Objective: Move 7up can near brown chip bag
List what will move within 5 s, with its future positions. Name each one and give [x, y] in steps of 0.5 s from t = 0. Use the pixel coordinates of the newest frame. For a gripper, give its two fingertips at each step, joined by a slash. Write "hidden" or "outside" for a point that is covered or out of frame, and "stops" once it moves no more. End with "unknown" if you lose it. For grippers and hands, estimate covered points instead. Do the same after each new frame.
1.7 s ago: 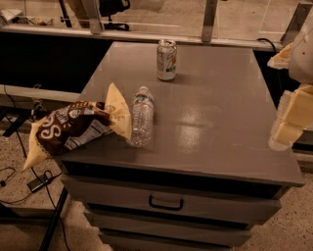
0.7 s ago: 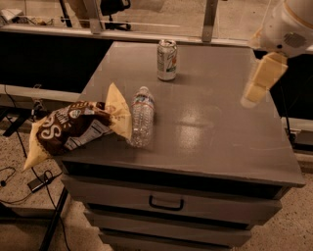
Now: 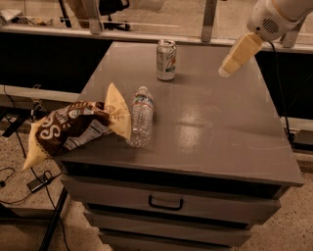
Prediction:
7up can: [167, 60] [167, 60] [167, 60] [167, 60] [167, 60] [167, 60] [167, 60] [165, 60] [161, 61] [160, 54] [159, 47]
robot gripper: [223, 73]/[236, 43] [211, 66]/[224, 40] [199, 60]/[213, 37] [184, 52]/[199, 33] [166, 50]/[182, 32] [156, 53]/[171, 36] [149, 56]/[163, 39] [146, 57]/[158, 43] [149, 55]/[156, 45] [147, 47]/[155, 37] [146, 40]/[155, 29]

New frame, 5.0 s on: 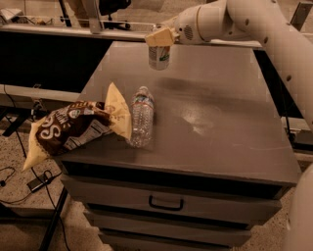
7up can: [159, 47] [143, 42] [127, 37] [115, 42] [106, 50] [102, 60] [98, 69] [92, 74] [92, 78] [92, 82] [93, 85]
robot gripper: [146, 40]/[155, 29] [129, 36]/[137, 23] [111, 32]/[119, 17] [97, 38]/[104, 21] [89, 47]/[96, 30] [85, 56]/[92, 39] [82, 66]/[89, 48] [76, 72]/[82, 53] [76, 76]/[82, 57] [76, 80]/[83, 62] [77, 83]/[84, 65]

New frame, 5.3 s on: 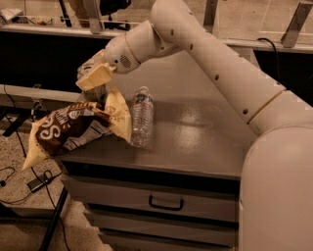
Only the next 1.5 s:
robot gripper: [78, 84]/[85, 66] [84, 84]/[92, 57] [91, 83]/[99, 47] [95, 83]/[104, 41]

